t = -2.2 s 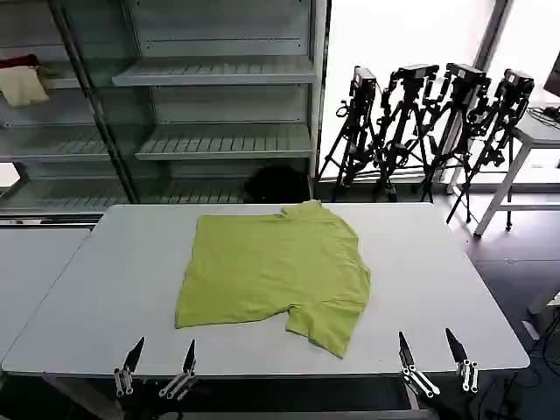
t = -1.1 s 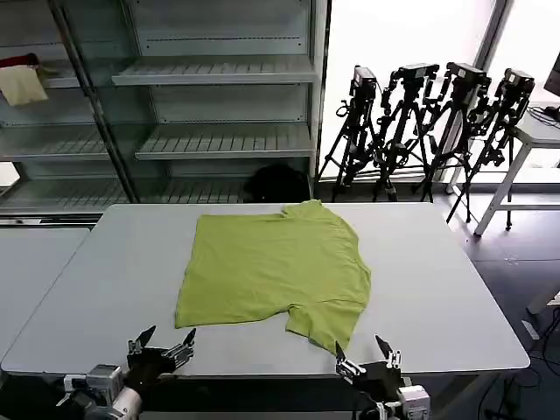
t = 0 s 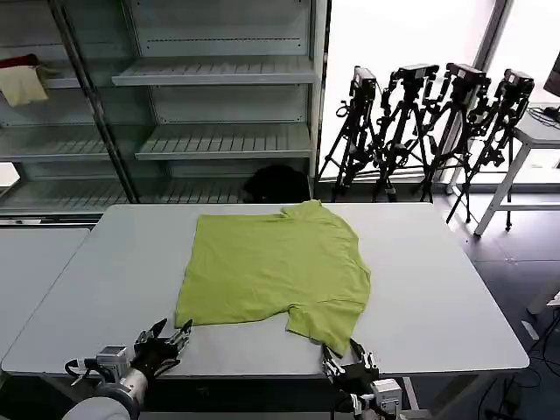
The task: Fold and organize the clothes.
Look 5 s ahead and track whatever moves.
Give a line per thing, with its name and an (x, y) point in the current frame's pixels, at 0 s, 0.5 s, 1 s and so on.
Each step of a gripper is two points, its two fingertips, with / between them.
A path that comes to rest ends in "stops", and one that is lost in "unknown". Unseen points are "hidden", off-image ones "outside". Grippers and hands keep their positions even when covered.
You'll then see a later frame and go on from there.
green T-shirt: (278, 270) (278, 269) (278, 268) (278, 264) (279, 255) (279, 250) stops
robot's left gripper: (176, 320)/(179, 320) (181, 320)/(181, 320) (184, 312)/(184, 312) (180, 292)/(180, 292) (184, 265)/(184, 265) (193, 249)/(193, 249) (195, 248)/(195, 248) (193, 260)/(193, 260) (198, 263)/(198, 263) (183, 261)/(211, 261) (177, 264)/(206, 265)
robot's right gripper: (336, 344)/(341, 342) (338, 340)/(338, 340) (340, 325)/(340, 325) (350, 296)/(350, 296) (349, 264)/(349, 264) (342, 235)/(342, 235) (347, 236)/(347, 236) (355, 259)/(355, 259) (357, 261)/(357, 261) (349, 262)/(376, 254) (355, 270)/(383, 264)

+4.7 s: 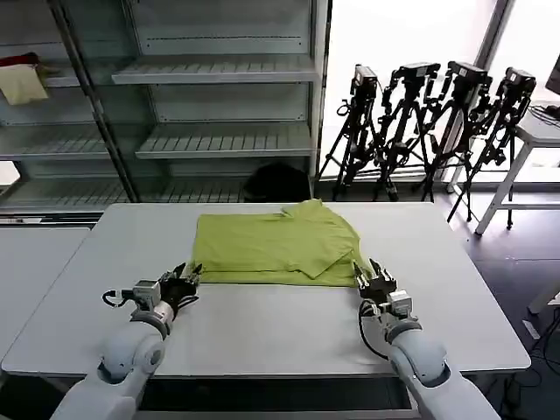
green T-shirt: (278, 249) (278, 249) (278, 249) (278, 250) (277, 259) (275, 268) (274, 277) (273, 288) (272, 295) stops
robot's left gripper: (178, 262)/(207, 263) (179, 265)/(208, 266) (192, 269)/(200, 269) (197, 278)/(197, 278) (199, 279)/(199, 279) (189, 279)/(189, 279) (184, 308)/(184, 308) (160, 325)/(195, 327) (149, 312)/(187, 315) (160, 283)/(196, 287) (166, 257)/(196, 261)
robot's right gripper: (352, 265)/(380, 258) (352, 272)/(380, 268) (350, 272)/(367, 270) (358, 276)/(358, 276) (361, 271)/(361, 271) (363, 279)/(363, 279) (362, 307)/(362, 307) (353, 333)/(384, 323) (369, 317)/(402, 308) (364, 255)/(395, 248) (333, 215)/(359, 209)

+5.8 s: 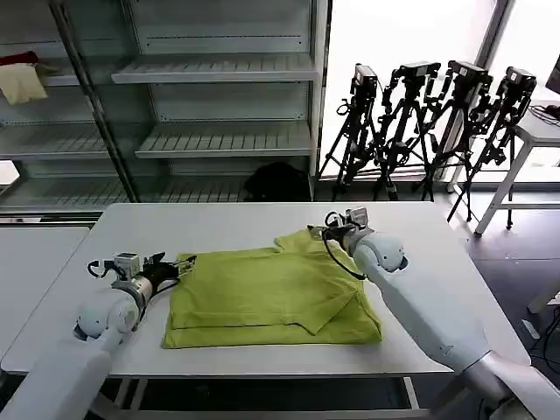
robot's left gripper: (167, 252)/(194, 253) (175, 252)/(192, 253) (185, 255)/(186, 255) (188, 258)/(188, 258) (188, 252)/(188, 252) (185, 249)/(185, 249) (188, 249)/(189, 249) (192, 250)/(193, 250) (192, 249)/(192, 249) (191, 247)/(192, 247) (187, 245)/(187, 246)
robot's right gripper: (309, 224)/(332, 216) (305, 229)/(324, 222) (314, 232)/(318, 231) (314, 229)/(314, 229) (313, 225)/(313, 225) (314, 226)/(314, 226) (305, 224)/(327, 215) (312, 234)/(329, 227) (316, 233)/(316, 233) stops

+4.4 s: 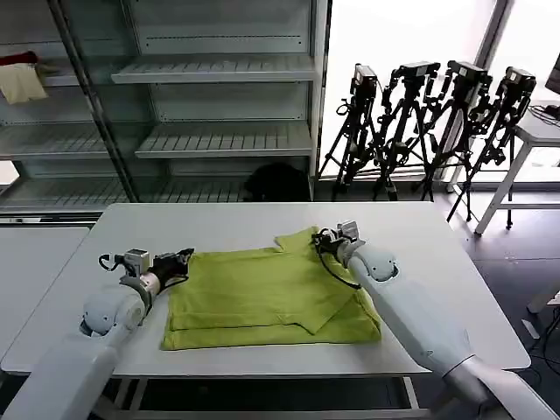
green T-shirt: (272, 295) (271, 295) (271, 297) (270, 303) (271, 309) stops
robot's left gripper: (192, 248)/(192, 248) (188, 245)/(188, 245) (182, 250)/(182, 250) (177, 260)/(178, 260) (177, 278)/(178, 278) (176, 292)/(177, 293) (156, 292)/(187, 302) (148, 285)/(181, 296) (151, 294)/(185, 295) (155, 312)/(186, 306) (159, 313)/(189, 304)
robot's right gripper: (315, 233)/(315, 233) (313, 231)/(313, 231) (318, 236)/(318, 236) (331, 252)/(331, 252) (333, 274)/(333, 274) (336, 292)/(336, 292) (334, 294)/(363, 286) (357, 281)/(389, 274) (382, 275)/(414, 269) (399, 281)/(430, 275) (398, 282)/(428, 275)

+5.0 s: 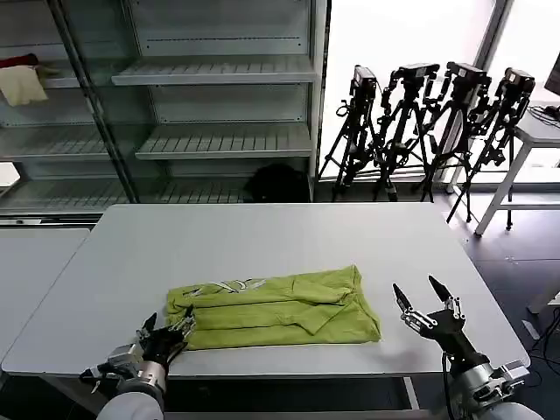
green T-shirt: (272, 312) (272, 312) (275, 312) (251, 312) (193, 308) (164, 303) (178, 305) (191, 306) (200, 308) stops
robot's left gripper: (159, 313)/(189, 304) (175, 310)/(182, 307) (191, 315)/(191, 315) (179, 307)/(179, 307) (102, 291)/(102, 291) (82, 260)/(82, 260) (164, 267)/(164, 267) (210, 275)/(210, 275) (215, 282)/(247, 288) (208, 270)/(241, 277) (147, 283)/(180, 286)
robot's right gripper: (398, 282)/(428, 275) (395, 282)/(425, 275) (394, 282)/(424, 274) (392, 280)/(422, 272) (389, 279)/(419, 271) (388, 279)/(418, 271) (383, 281)/(413, 273) stops

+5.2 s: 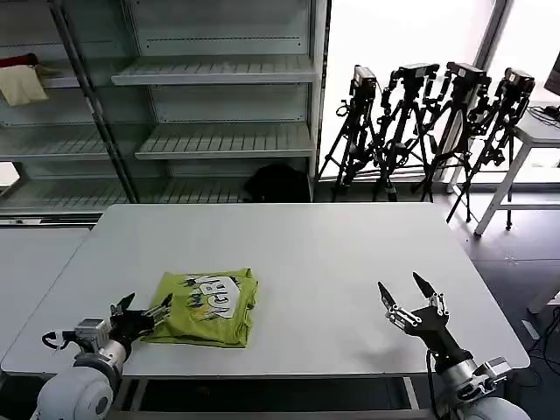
green T-shirt: (200, 309) (201, 309) (203, 309) (199, 309) (141, 295) (94, 282) (138, 283) (192, 286) (207, 293) stops
robot's left gripper: (138, 290)/(170, 290) (143, 297)/(173, 295) (165, 299)/(166, 299) (171, 299)/(171, 299) (132, 291)/(132, 291) (57, 233)/(57, 233) (169, 265)/(169, 265) (216, 252)/(244, 268) (220, 238)/(252, 256) (180, 246)/(216, 260) (166, 251)/(203, 263)
robot's right gripper: (382, 280)/(412, 272) (379, 282)/(409, 273) (379, 281)/(409, 273) (379, 281)/(409, 272) (373, 278)/(402, 269) (371, 278)/(401, 269) (371, 280)/(401, 272) (367, 279)/(396, 270) (337, 272)/(365, 265) (268, 277)/(295, 271) (249, 283)/(273, 278)

